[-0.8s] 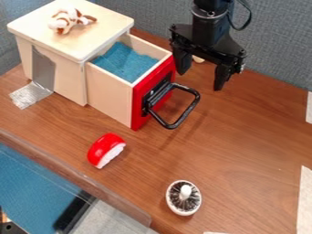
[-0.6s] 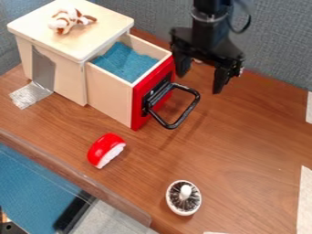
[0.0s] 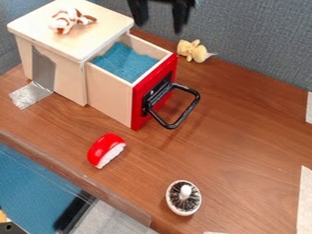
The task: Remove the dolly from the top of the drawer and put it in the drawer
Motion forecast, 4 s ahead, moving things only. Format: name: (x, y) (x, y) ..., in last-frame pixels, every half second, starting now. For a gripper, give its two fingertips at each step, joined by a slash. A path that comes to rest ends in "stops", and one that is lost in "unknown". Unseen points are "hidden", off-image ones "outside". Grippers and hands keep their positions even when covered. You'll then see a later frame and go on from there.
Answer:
white and brown plush dog: (69, 20) (69, 20) (69, 20) (70, 20) (82, 13) (118, 21) (139, 43) (132, 58) (130, 70)
black gripper: (140, 25)/(177, 33) outside (44, 1)/(78, 7) (50, 12)/(80, 19) (69, 14)/(93, 21) (108, 21)/(129, 28) (129, 44)/(151, 51) (121, 51)/(146, 58) (116, 50)/(148, 60)

